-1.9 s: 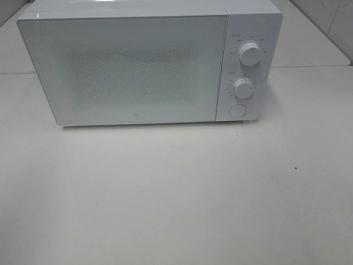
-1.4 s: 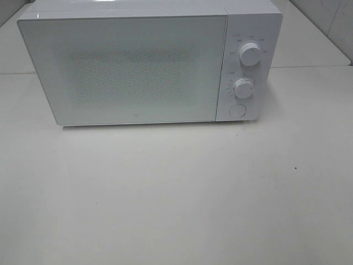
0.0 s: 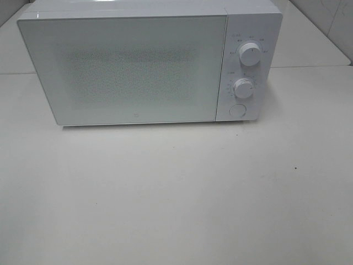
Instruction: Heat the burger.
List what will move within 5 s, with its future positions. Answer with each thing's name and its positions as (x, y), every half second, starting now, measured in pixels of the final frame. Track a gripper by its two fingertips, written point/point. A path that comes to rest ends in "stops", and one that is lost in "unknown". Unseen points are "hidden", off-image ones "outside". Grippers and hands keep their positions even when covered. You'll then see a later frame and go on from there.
black robot gripper: outside outside outside outside outside (282, 69)/(301, 63) (255, 74)/(274, 71) (234, 81)/(253, 80) (233, 92)/(253, 91) (231, 88)/(254, 88) (234, 87)/(252, 90)

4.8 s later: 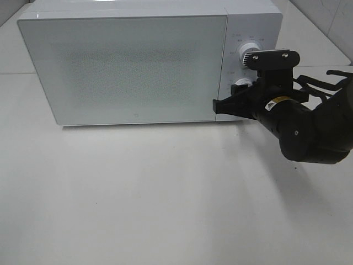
black robot gripper: (233, 88)/(253, 88) (234, 84)/(252, 92) (242, 80)/(244, 97) (242, 78)/(241, 101) (237, 94)/(243, 111) (232, 116)/(245, 123) (238, 132)/(261, 131) (290, 131)/(325, 128) (335, 136)/(352, 134) outside outside

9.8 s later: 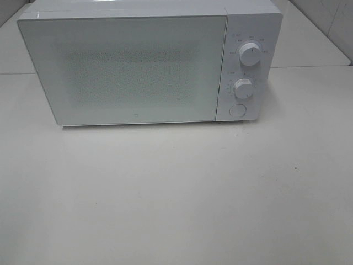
white microwave door: (130, 71) (130, 71) (130, 71) (130, 71) (130, 71) (130, 71) (130, 71) (130, 71) (130, 72) (120, 90) (97, 116)
black robot gripper: outside outside outside outside (293, 118)/(295, 119) (254, 115)/(256, 117) (232, 110)/(234, 113) (235, 111)/(236, 114) (232, 110)/(233, 113) (231, 110)/(232, 112) (243, 101)/(244, 104)

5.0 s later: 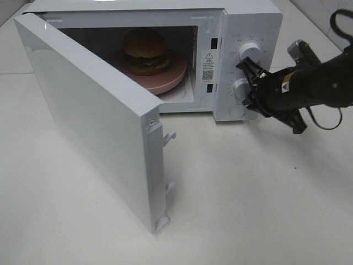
white microwave door: (97, 116) (82, 123) stops
black robot gripper: (243, 101)/(244, 104) (256, 87)/(259, 88) (258, 147)/(261, 147) (240, 143)/(244, 143) (221, 135)/(224, 134) (201, 123)/(205, 120) (170, 113)/(172, 119) (155, 103)/(157, 113) (147, 94)/(149, 107) (144, 92)/(145, 102) (145, 95)/(145, 100)

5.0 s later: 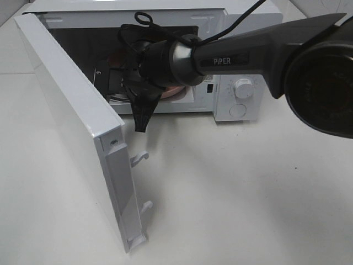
burger: hidden hidden hidden (150, 58) (155, 70) (173, 72) (219, 80) (274, 101) (328, 124) hidden hidden
pink plate: (148, 75) (150, 77) (150, 80) (145, 84) (152, 97) (171, 101) (218, 111) (270, 129) (316, 144) (352, 141) (347, 151)
black robot gripper: (145, 95)/(145, 100) (148, 99)/(148, 104) (151, 102)/(152, 107) (159, 106)/(159, 111) (174, 119)/(175, 124) (201, 124)/(201, 130) (251, 138)/(251, 144) (299, 158)/(299, 164) (330, 172)/(329, 178) (334, 166)/(332, 172) (324, 174)/(321, 181)

